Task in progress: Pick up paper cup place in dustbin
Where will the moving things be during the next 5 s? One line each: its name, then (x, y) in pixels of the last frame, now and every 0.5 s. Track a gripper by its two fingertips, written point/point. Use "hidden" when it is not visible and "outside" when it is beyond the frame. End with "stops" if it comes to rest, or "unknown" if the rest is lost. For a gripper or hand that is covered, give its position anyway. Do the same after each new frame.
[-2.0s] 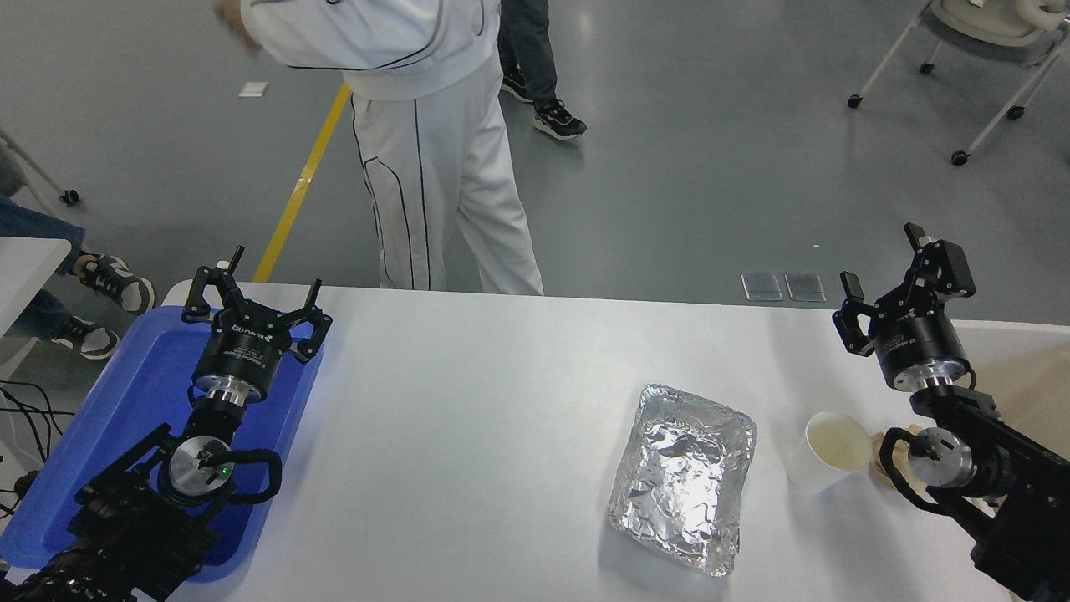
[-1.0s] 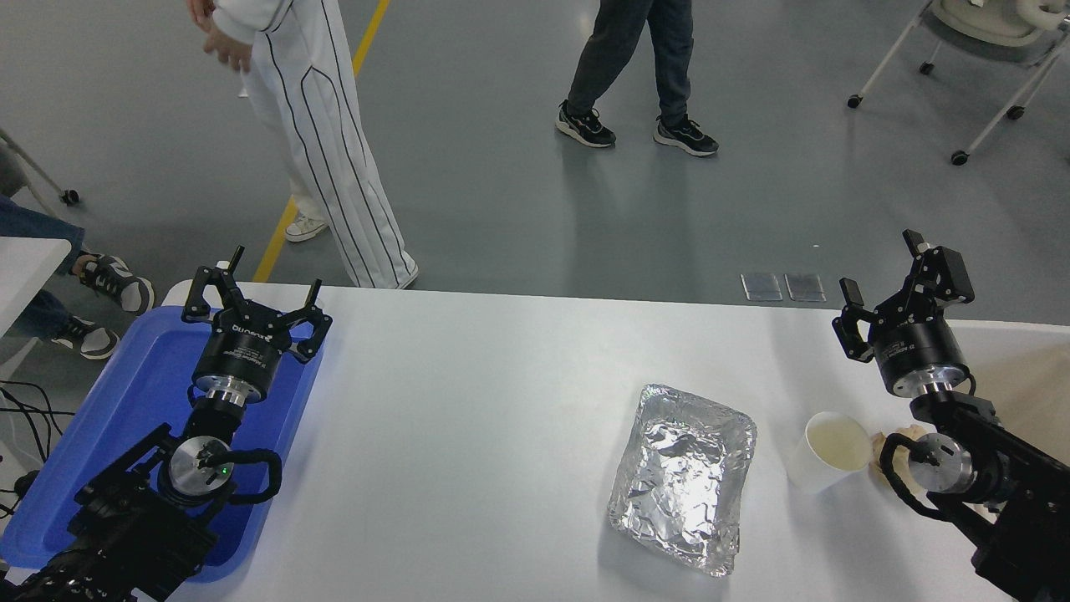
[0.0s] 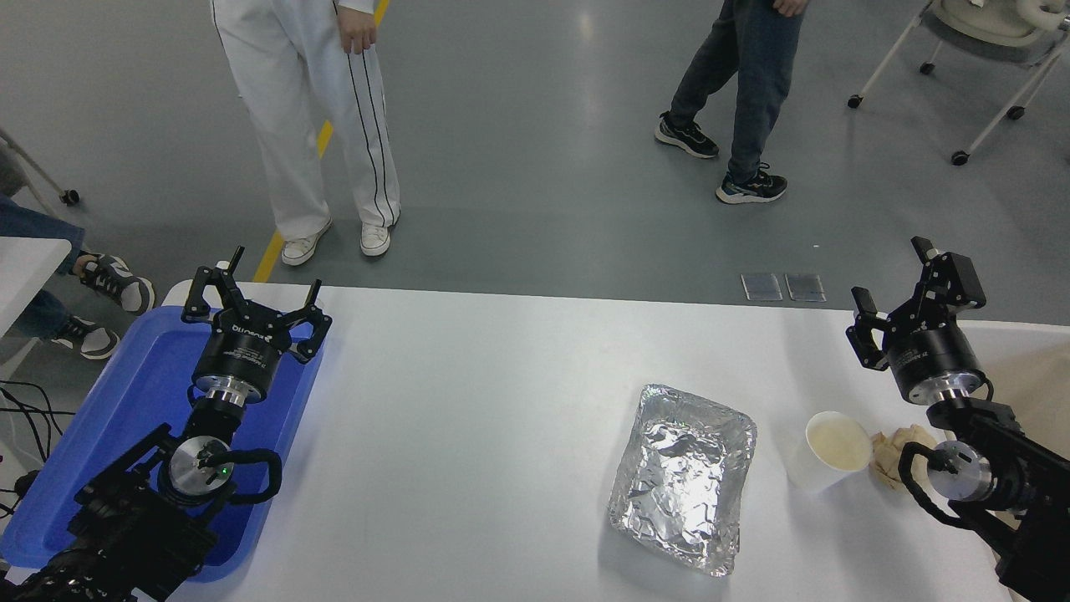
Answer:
robot's right gripper: (913, 240)/(859, 286) (890, 239)/(854, 292) (882, 251)/(875, 306) (859, 289)/(886, 337) (846, 351)/(907, 383) (828, 353)/(908, 354) (824, 331)/(907, 320) (867, 301)/(960, 297) (866, 315)/(960, 315) (846, 370)/(926, 370) (817, 423)/(888, 422)

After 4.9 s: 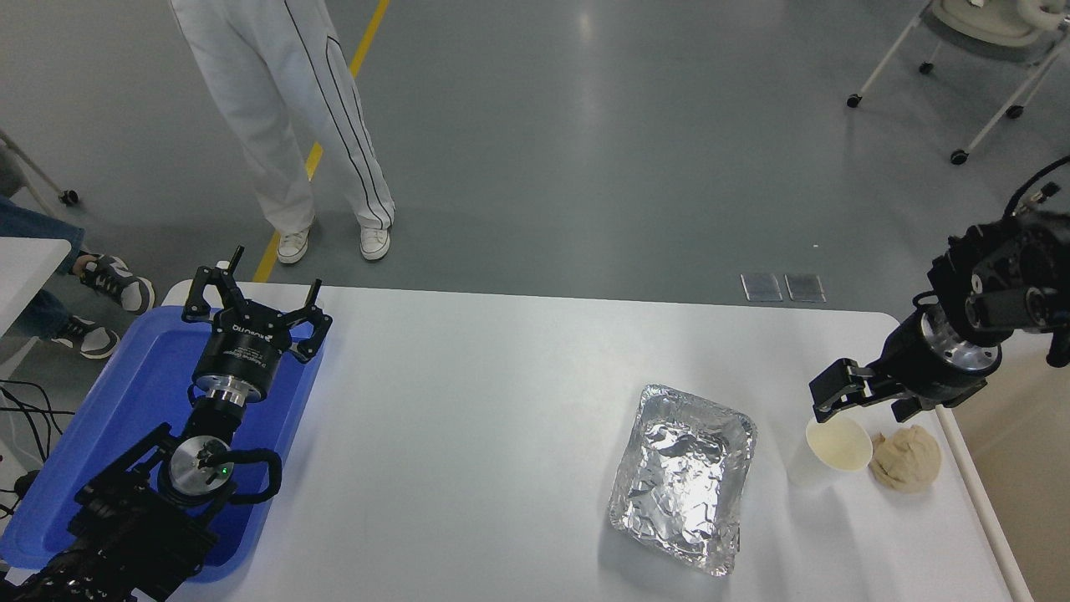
white paper cup: (829, 451) (829, 451) (829, 451) (829, 452) (827, 462) (831, 463) (826, 414) (839, 309) (862, 276) (902, 284) (997, 329)
robot's right gripper: (820, 414)/(892, 412) (816, 438)/(884, 436) (825, 440)/(887, 438) (851, 448)/(857, 448) (851, 469)/(851, 469) (866, 467)/(866, 467) (867, 401)/(867, 401) (877, 308)/(877, 308) (893, 265)/(893, 265) (930, 274)/(930, 274) (1039, 325)/(1039, 325)

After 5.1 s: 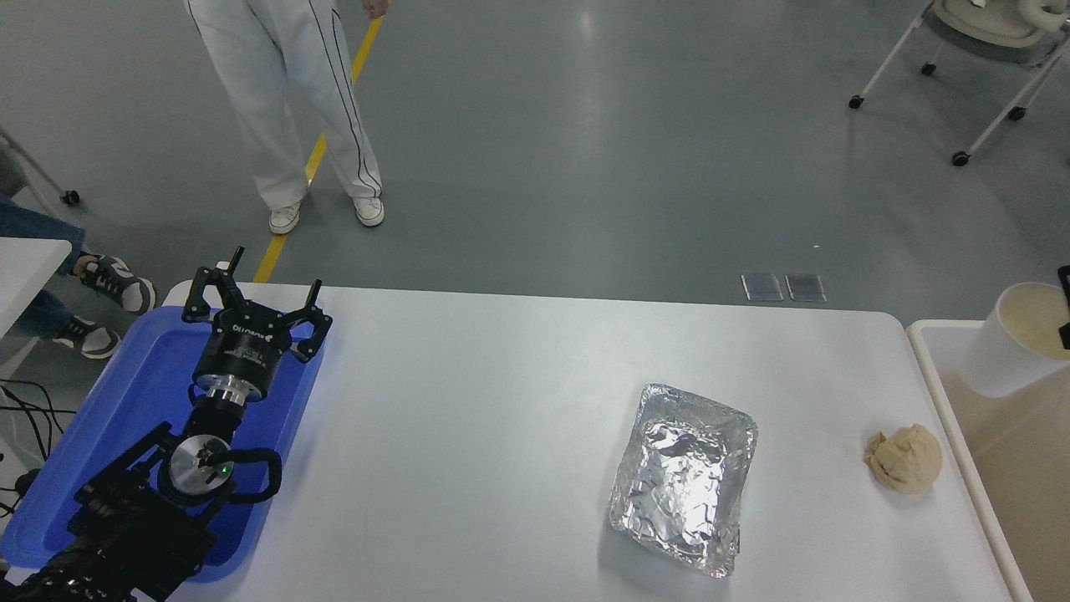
white paper cup: (1018, 339) hidden hidden hidden hidden hidden hidden hidden (1008, 552) hidden hidden

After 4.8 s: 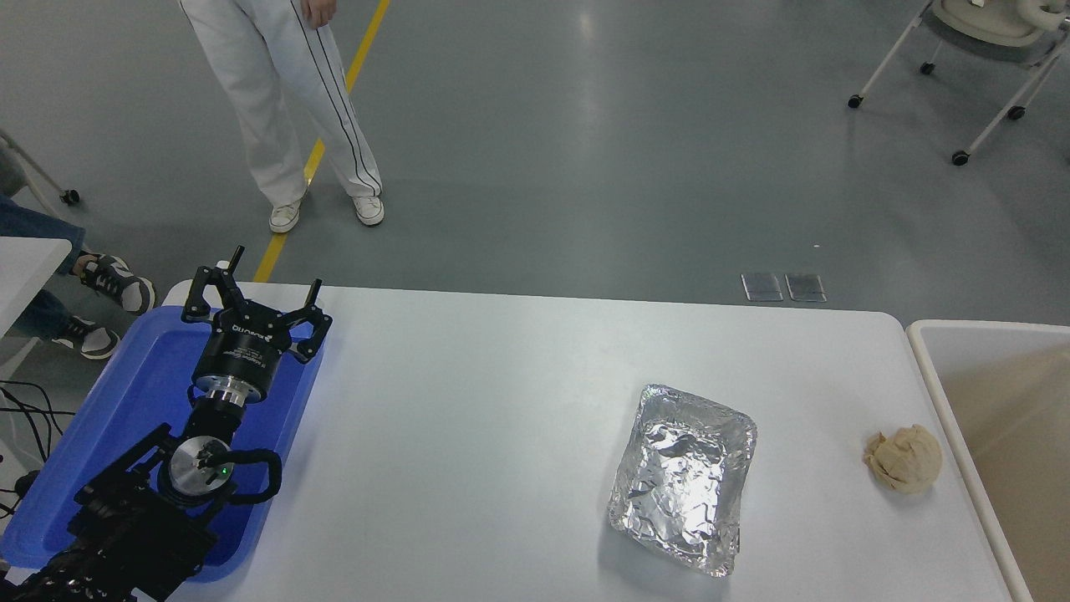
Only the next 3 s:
robot's right gripper: outside outside outside (1044, 476)/outside (993, 421)/outside (887, 343)/(987, 342) (833, 323)/(931, 322)

